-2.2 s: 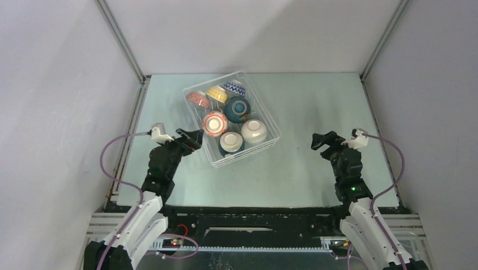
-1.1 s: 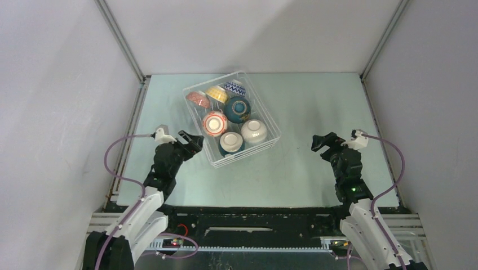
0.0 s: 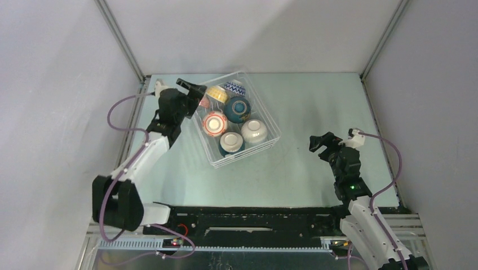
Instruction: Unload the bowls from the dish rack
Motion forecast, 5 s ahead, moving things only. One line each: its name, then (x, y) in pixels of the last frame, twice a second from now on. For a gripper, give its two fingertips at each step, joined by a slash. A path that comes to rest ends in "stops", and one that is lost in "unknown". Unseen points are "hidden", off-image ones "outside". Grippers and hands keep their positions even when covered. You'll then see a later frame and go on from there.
blue zigzag bowl with red interior: (235, 88) (235, 88) (235, 88) (235, 88) (235, 88) (236, 88) (236, 88) (237, 87) (237, 87) (238, 87) (236, 73)
robot's left gripper: (196, 103)/(205, 87) (214, 90)/(220, 74) (225, 90)/(229, 73) (224, 96)/(227, 78) (228, 97)/(231, 80) (232, 92)/(235, 76) (234, 88)/(235, 75) (233, 85)/(234, 77) (232, 81)/(233, 79) (236, 78)/(236, 78) (235, 64)/(235, 64)

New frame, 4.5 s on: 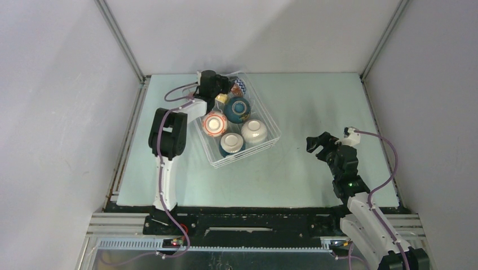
blue zigzag bowl with red interior: (238, 87) (236, 72) (234, 69) (221, 79) (190, 112) (160, 145) (158, 144) (159, 145) (154, 150) stops
robot's left gripper: (236, 77)/(236, 77) (234, 62)/(234, 62) (231, 62)/(231, 62) (227, 72)/(227, 72) (197, 96)/(197, 96) (163, 132)/(163, 132) (164, 130)/(164, 130) (166, 137)/(166, 137) (159, 143)/(161, 142) (155, 145)/(159, 140) (155, 136)/(162, 126)

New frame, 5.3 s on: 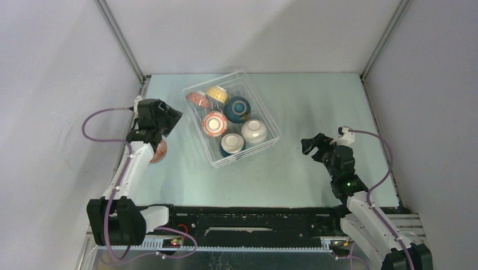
yellow checked bowl: (217, 94) (217, 94) (217, 94) (217, 94) (217, 94) (218, 94) (219, 93) (221, 83) (220, 75) (231, 91) (241, 108)
robot's left gripper: (173, 124)/(181, 114) (202, 106)/(210, 95) (208, 98)/(215, 85) (213, 98)/(220, 84) (215, 98)/(222, 84) (218, 94)/(222, 85) (222, 88)/(223, 86) (225, 77)/(225, 76) (225, 66)/(225, 66) (244, 84)/(244, 84) (240, 104)/(240, 104)
robot's right gripper: (303, 140)/(318, 145) (302, 140)/(318, 145) (302, 140)/(317, 145) (302, 140)/(317, 145) (301, 141)/(317, 146) (301, 140)/(317, 145) (301, 140)/(317, 145) (301, 140)/(316, 145) (296, 141)/(311, 143) (272, 150)/(287, 142) (258, 138)/(273, 132)

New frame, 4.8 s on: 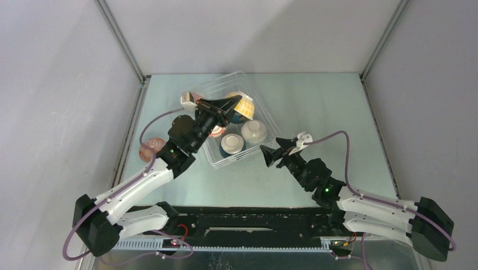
yellow checked bowl: (241, 106) (241, 110) (240, 114) (240, 118) (263, 108) (286, 97) (298, 89) (288, 88) (288, 92) stops
robot's left gripper: (241, 97)/(241, 96) (236, 108)/(236, 108) (236, 109)/(236, 109) (238, 115)/(233, 103) (235, 120)/(230, 105) (205, 120)/(211, 107) (190, 120)/(203, 112) (191, 123)/(207, 117) (194, 124)/(209, 119) (193, 125)/(209, 119) (177, 123)/(195, 112)
robot's right gripper: (261, 145)/(275, 138) (249, 128)/(264, 121) (243, 121)/(254, 117) (250, 116)/(250, 116) (267, 104)/(267, 104) (314, 91)/(314, 91) (303, 100)/(303, 100) (294, 97)/(294, 97) (295, 102)/(295, 102) (294, 99)/(301, 106) (301, 95)/(315, 105)

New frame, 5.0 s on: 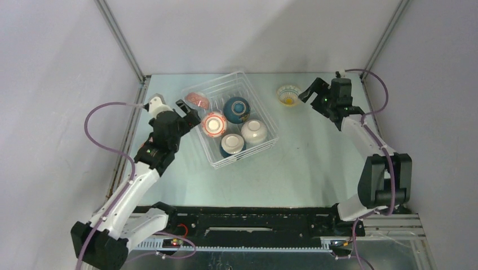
robot's left gripper: (177, 122)/(195, 111) (186, 122)/(200, 109) (192, 110)/(203, 95) (192, 107)/(200, 90) (194, 107)/(202, 90) (195, 104)/(202, 90) (197, 95)/(202, 86) (201, 97)/(204, 92) (205, 92)/(205, 92) (202, 95)/(202, 95) (204, 87)/(204, 87)
robot's right gripper: (300, 96)/(315, 106) (294, 124)/(311, 130) (289, 126)/(307, 128) (292, 126)/(310, 128) (292, 125)/(310, 128) (290, 126)/(308, 128) stops

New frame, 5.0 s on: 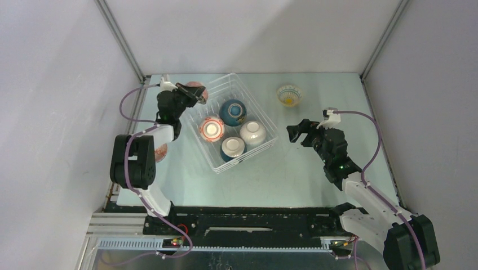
pink bowl with dark floral interior: (197, 92) (218, 94) (233, 113) (245, 113) (252, 114) (257, 113) (267, 108) (301, 95) (319, 99) (326, 97) (320, 94)
robot's left gripper: (204, 87)/(204, 87) (222, 86)/(222, 86) (236, 103)/(236, 103) (247, 101)/(247, 101) (253, 103)/(253, 103) (254, 103)/(253, 102) (255, 108)/(252, 95) (225, 113)/(229, 98) (196, 124)/(214, 116) (185, 138)/(204, 130) (173, 142)/(191, 130)
robot's right gripper: (288, 126)/(306, 128) (272, 133)/(289, 128) (264, 131)/(280, 123) (255, 131)/(269, 124) (256, 124)/(268, 122) (260, 117)/(260, 117) (270, 113)/(270, 113) (313, 104)/(313, 104) (333, 116)/(333, 116) (327, 110)/(327, 110) (322, 106)/(322, 106)

